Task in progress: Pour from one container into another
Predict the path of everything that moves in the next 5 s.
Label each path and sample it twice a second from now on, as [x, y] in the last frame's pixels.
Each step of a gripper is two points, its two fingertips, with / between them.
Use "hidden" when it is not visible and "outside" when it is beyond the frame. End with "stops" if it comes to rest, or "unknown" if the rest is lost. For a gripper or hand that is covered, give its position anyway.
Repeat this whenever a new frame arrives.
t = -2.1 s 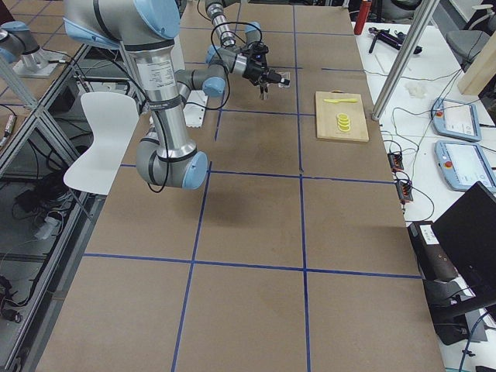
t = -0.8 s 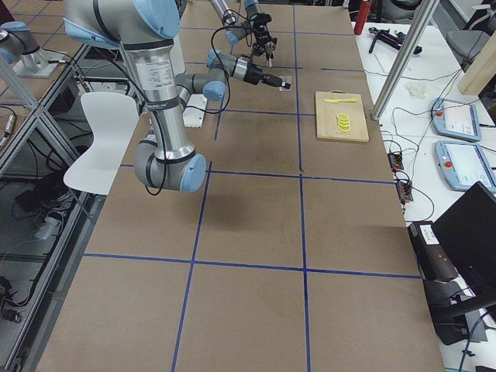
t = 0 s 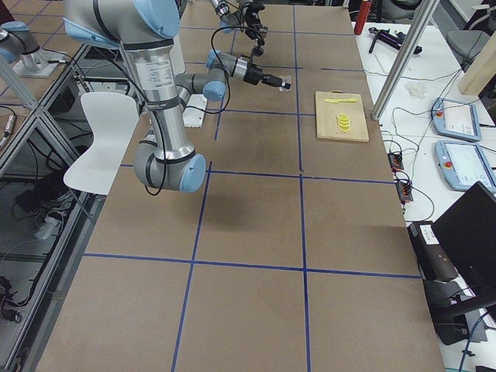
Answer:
steel jigger: [262, 37] [262, 39] [263, 40] [263, 41] [264, 41] [264, 40] [263, 43] [263, 47] [262, 50] [260, 52] [260, 54]
robot's left gripper: [263, 47]/[260, 47] [267, 43]/[264, 44] [266, 46]/[264, 47] [266, 45]/[264, 46] [268, 41]/[267, 42] [267, 43]/[266, 45] [264, 48]/[263, 50] [264, 51]/[262, 53] [264, 53]/[263, 54] [263, 55]/[262, 56] [262, 57]/[260, 59]

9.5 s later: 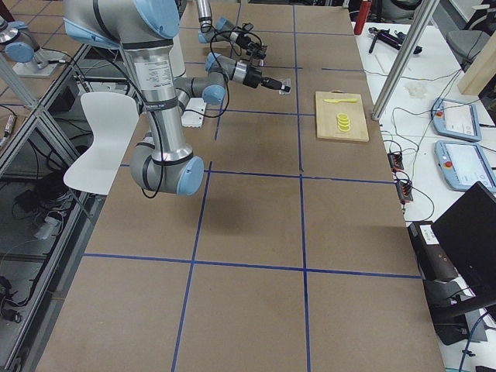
robot's left gripper: [264, 59]/[263, 61] [264, 59]/[263, 61] [265, 57]/[261, 61] [266, 51]/[260, 57] [268, 45]/[261, 50] [274, 32]/[267, 37] [291, 15]/[282, 23] [300, 1]/[292, 10] [300, 2]/[292, 12] [291, 6]/[285, 14] outside/[279, 6]

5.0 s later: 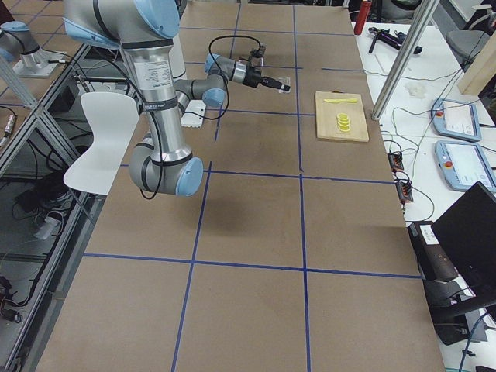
clear glass cup: [284, 85] [282, 100] [279, 115] [277, 134] [273, 156] [269, 162] [264, 168] [261, 173] stops
robot's right gripper: [286, 89]/[289, 89] [286, 93]/[288, 95] [282, 117]/[285, 120] [280, 136]/[281, 143] [277, 157]/[276, 165] [269, 166]/[269, 175] [265, 171]/[265, 179] [265, 171]/[264, 179] [264, 166]/[262, 181] [267, 161]/[265, 177] [269, 148]/[268, 163]

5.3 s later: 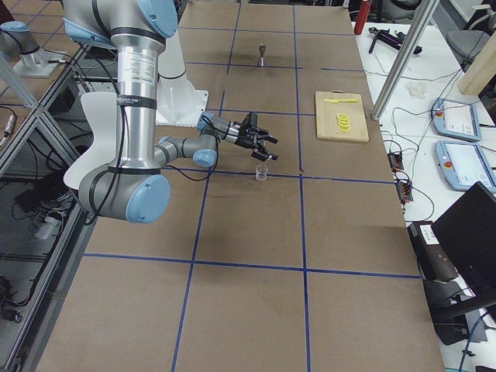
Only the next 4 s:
robot's right gripper: [277, 143]/[276, 158] [296, 157]/[298, 172] [299, 178]/[304, 195] [290, 198]/[299, 220] [268, 213]/[273, 238] [257, 232]/[259, 259] [255, 235]/[256, 262] stops

